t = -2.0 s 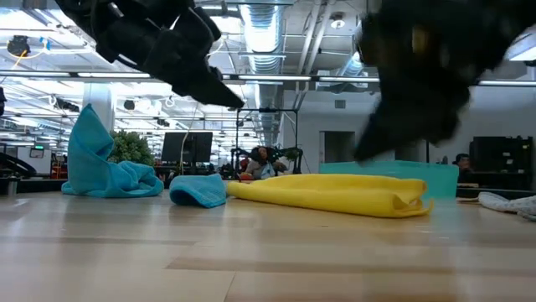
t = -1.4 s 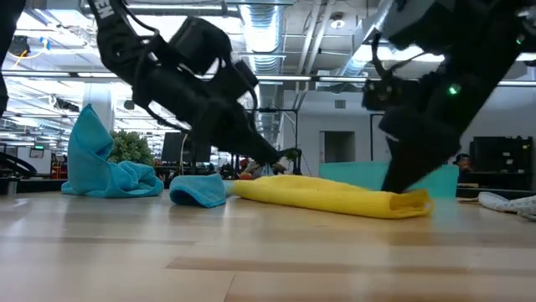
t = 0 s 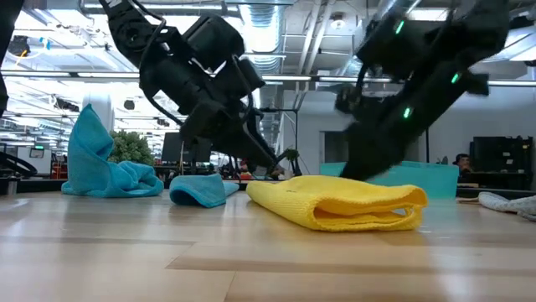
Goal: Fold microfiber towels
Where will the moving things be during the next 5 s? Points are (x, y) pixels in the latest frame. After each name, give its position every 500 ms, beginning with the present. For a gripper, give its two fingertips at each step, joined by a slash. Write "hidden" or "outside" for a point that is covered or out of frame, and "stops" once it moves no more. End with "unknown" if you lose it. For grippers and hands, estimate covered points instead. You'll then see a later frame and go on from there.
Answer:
yellow microfiber towel: (337, 202) (337, 204) (334, 204) (336, 205) (339, 207) (337, 201) (331, 190) (325, 180) (315, 180) (302, 191) (298, 190)
robot's left gripper: (277, 162)/(272, 165) (279, 159)/(273, 161) (280, 149)/(271, 150) (278, 144)/(269, 146) (291, 125)/(283, 126) (290, 124)/(281, 125) (296, 194)/(287, 201) (290, 209)/(281, 216) (290, 210)/(281, 216) (285, 206)/(277, 210) (257, 141)/(248, 143)
robot's right gripper: (333, 186)/(335, 185) (353, 193)/(354, 193) (355, 146)/(356, 147) (360, 207)/(359, 204) (423, 123)/(399, 122) (393, 236)/(363, 205) (396, 251)/(371, 225) (372, 191)/(370, 189) (323, 137)/(322, 137) (308, 192)/(308, 191) (305, 200)/(306, 199)

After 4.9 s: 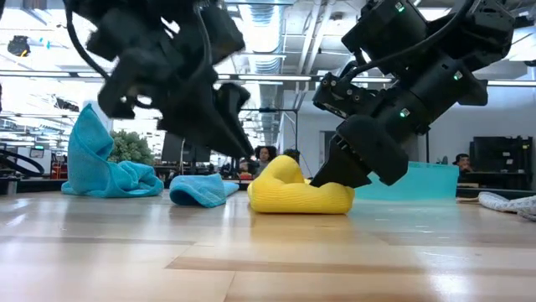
yellow microfiber towel: (298, 190) (298, 190) (297, 191) (287, 189) (283, 180) (284, 169) (282, 171) (274, 170) (270, 178) (269, 183) (269, 183)
robot's left gripper: (251, 154)/(242, 156) (295, 165)/(287, 173) (290, 153)/(286, 159) (284, 167)/(280, 173) (285, 202)/(279, 208) (277, 187)/(272, 193) (232, 141)/(225, 146) (217, 140)/(211, 146) (217, 140)/(211, 145) (218, 139)/(212, 145) (235, 133)/(231, 140)
robot's right gripper: (305, 200)/(306, 199) (304, 200)/(305, 199) (304, 193)/(304, 193) (296, 177)/(296, 177) (292, 154)/(293, 154) (292, 147)/(293, 146) (282, 141)/(283, 141) (273, 138)/(273, 138) (257, 161)/(258, 161) (257, 178)/(258, 177) (250, 144)/(254, 143)

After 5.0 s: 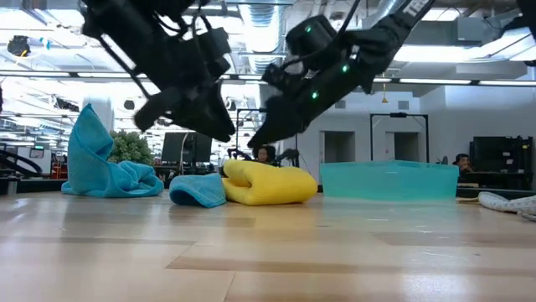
yellow microfiber towel: (269, 183) (269, 183) (275, 187) (276, 187) (275, 183) (274, 179) (303, 148) (358, 136) (373, 171) (378, 181) (378, 185)
robot's left gripper: (235, 133)/(231, 140) (258, 158)/(254, 162) (250, 206)/(247, 211) (253, 204)/(251, 209) (248, 189)/(246, 193) (221, 115)/(220, 118) (208, 98)/(206, 101) (205, 99)/(203, 102) (202, 101)/(201, 104) (201, 104)/(199, 105) (176, 133)/(169, 135)
robot's right gripper: (250, 144)/(254, 143) (281, 126)/(282, 128) (270, 169)/(280, 174) (273, 181)/(286, 184) (278, 204)/(284, 206) (279, 189)/(280, 190) (303, 124)/(304, 124) (358, 117)/(358, 118) (366, 160)/(367, 161) (371, 167)/(380, 173) (354, 100)/(361, 111)

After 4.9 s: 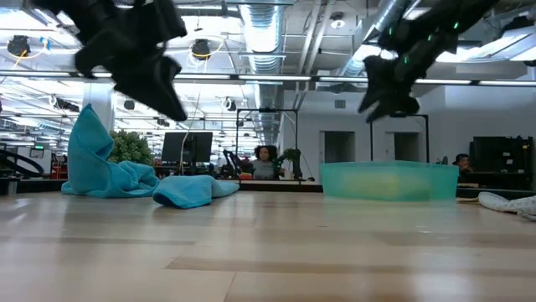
blue microfiber towel: (192, 190) (192, 190) (195, 189) (205, 143) (207, 117) (210, 107) (208, 103) (209, 102) (208, 100) (215, 100) (221, 99)
robot's left gripper: (184, 121)/(179, 122) (174, 156)/(158, 162) (195, 203)/(182, 218) (224, 92)/(224, 92) (225, 3)/(225, 3) outside outside outside outside outside outside
robot's right gripper: (359, 112)/(367, 121) (344, 92)/(350, 102) (343, 90)/(349, 101) (318, 78)/(320, 91) (257, 60)/(263, 74) (236, 59)/(249, 71) (237, 85)/(253, 92) (220, 110)/(238, 113) (217, 108)/(235, 111) (218, 109)/(236, 111) (225, 116)/(243, 117)

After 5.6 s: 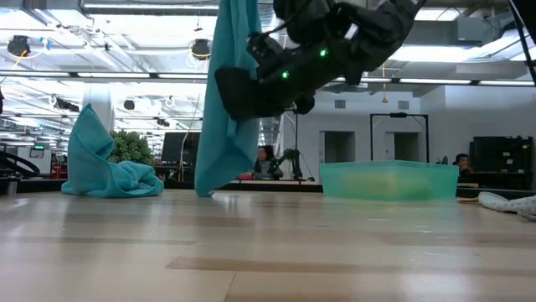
blue microfiber towel: (229, 97) (243, 95) (257, 93) (269, 105) (286, 124) (316, 156) (322, 174) (321, 177) (330, 182) (343, 198) (339, 204)
robot's left gripper: outside outside outside (200, 6)/(200, 6) (177, 72)/(177, 73) (123, 128)/(123, 128) (174, 130)/(174, 130) (192, 144)/(192, 144) (207, 141)/(207, 141) (214, 134)/(214, 140) (211, 135)/(206, 135)
robot's right gripper: (234, 114)/(235, 114) (309, 63)/(309, 63) (366, 40)/(366, 40) (357, 52)/(357, 52) (378, 47)/(378, 47) (454, 94)/(454, 94) (440, 114)/(440, 114) (446, 142)/(446, 142) (452, 158)/(452, 157) (453, 161)/(454, 158) (442, 132)/(441, 131)

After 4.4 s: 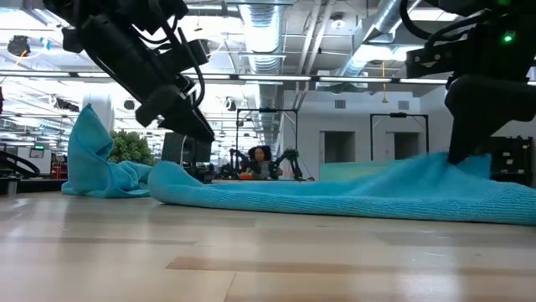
blue microfiber towel: (343, 196) (339, 204) (339, 205) (337, 206) (336, 206) (335, 206) (335, 204) (330, 202) (325, 200) stops
robot's left gripper: (214, 136)/(213, 141) (218, 120)/(213, 117) (189, 200)/(186, 203) (186, 204)/(184, 206) (183, 199)/(180, 202) (183, 199)/(179, 203) (180, 201)/(176, 203) (179, 141)/(175, 143) (201, 148)/(201, 149) (200, 159)/(199, 160) (212, 182)/(210, 185)
robot's right gripper: (451, 159)/(451, 157) (451, 144)/(450, 140) (485, 199)/(479, 191) (479, 122)/(478, 118) (474, 184)/(477, 187) (476, 205)/(475, 205) (449, 176)/(449, 176) (422, 186)/(422, 186) (422, 199)/(422, 199) stops

